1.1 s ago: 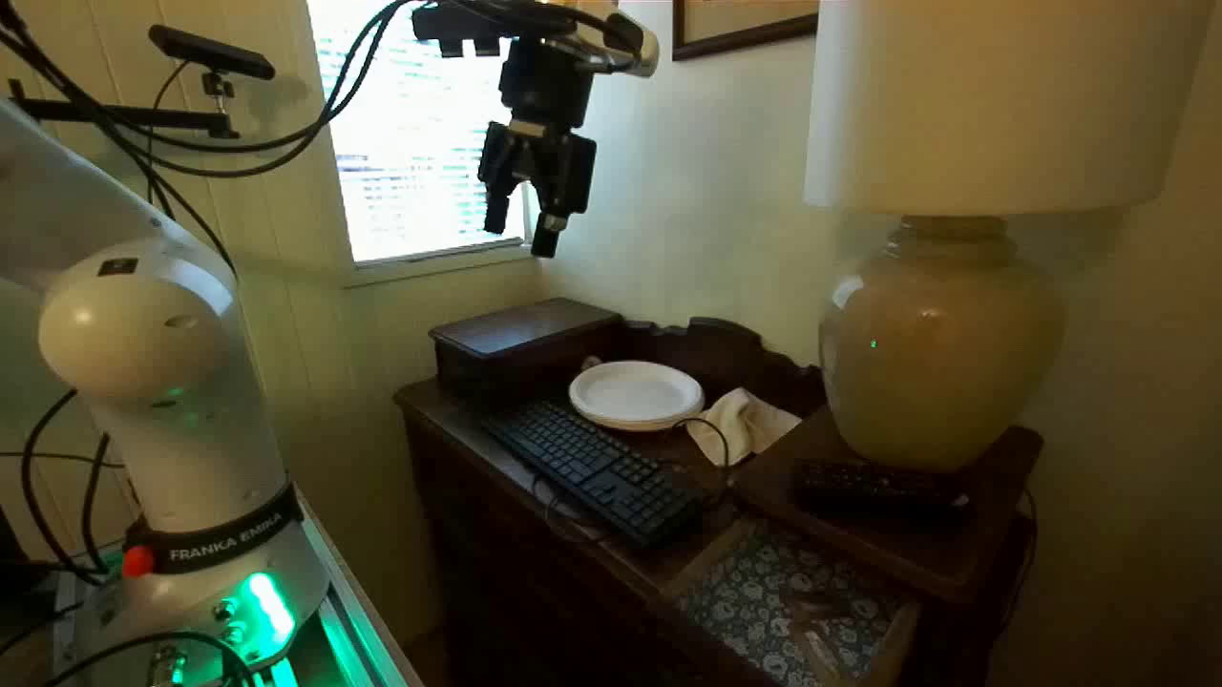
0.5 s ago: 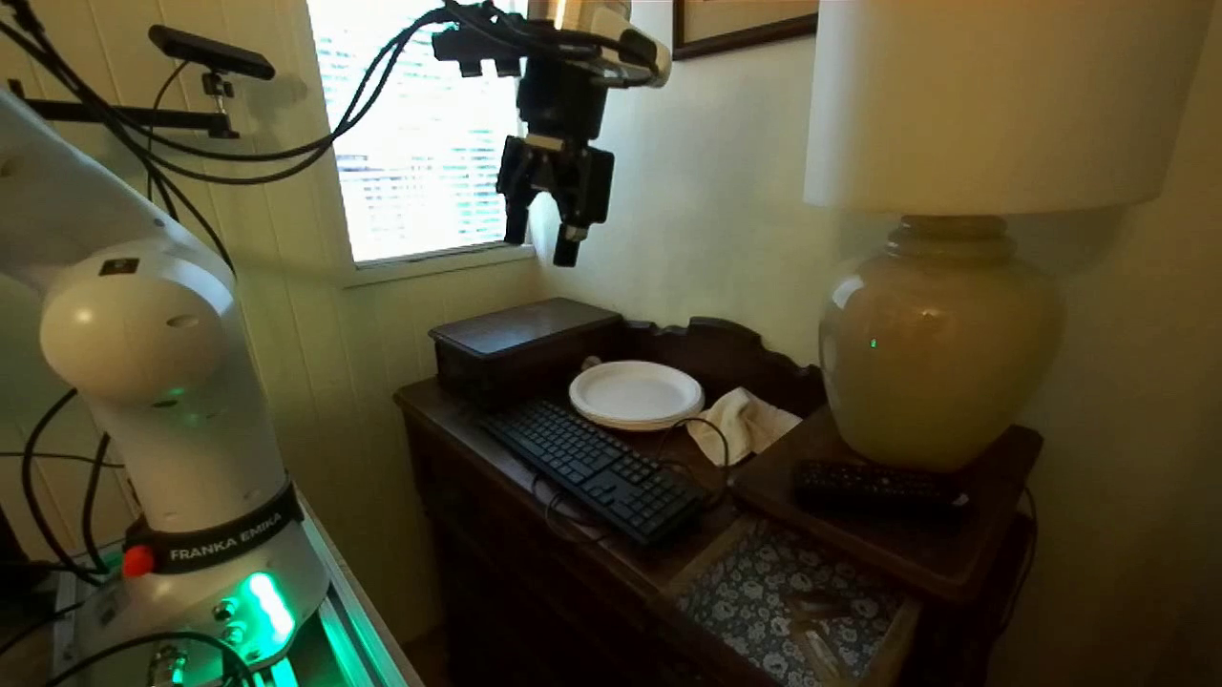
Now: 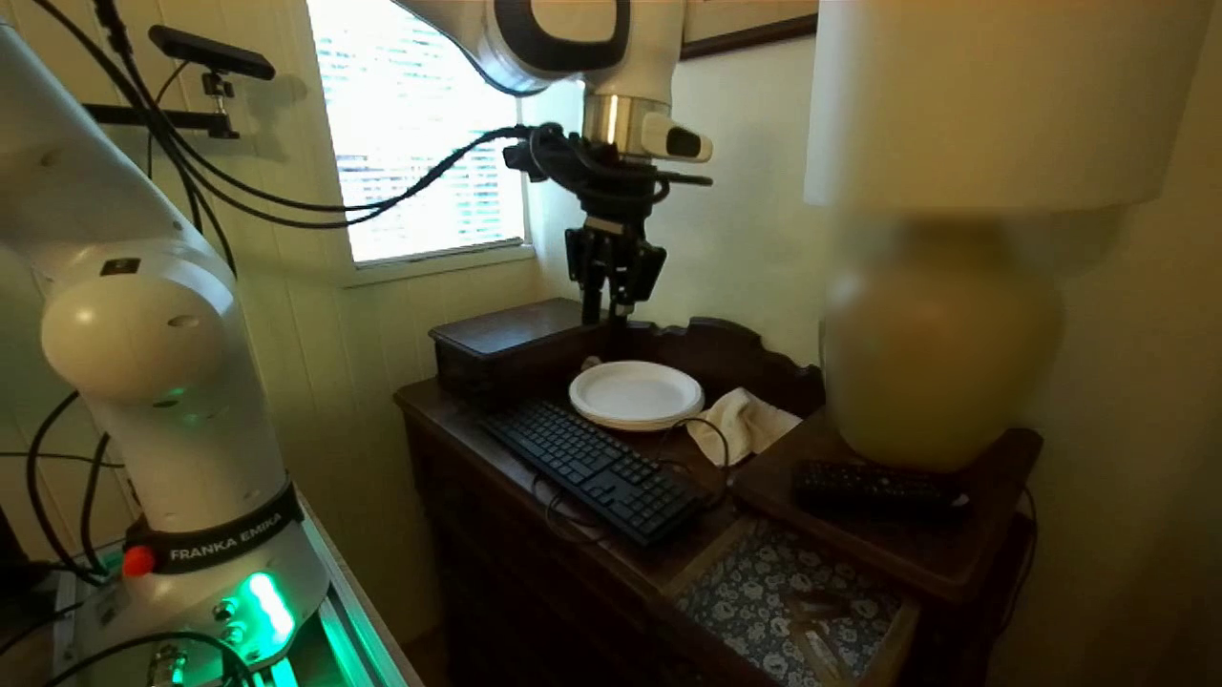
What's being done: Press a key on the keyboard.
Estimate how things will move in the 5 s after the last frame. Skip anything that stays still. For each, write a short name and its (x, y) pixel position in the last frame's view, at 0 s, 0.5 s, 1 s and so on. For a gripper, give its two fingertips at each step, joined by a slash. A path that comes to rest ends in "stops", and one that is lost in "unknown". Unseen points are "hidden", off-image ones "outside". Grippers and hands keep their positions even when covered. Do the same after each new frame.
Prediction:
gripper: (618, 334)/(592, 323) (626, 395)/(625, 395) (636, 438)/(636, 438) (639, 441)/(638, 441) (647, 467)/(647, 466) (654, 484)/(653, 483) (651, 483)/(651, 482) (655, 491)/(655, 491) (654, 501)/(653, 501) (657, 483)/(657, 483) (645, 445)/(640, 441)

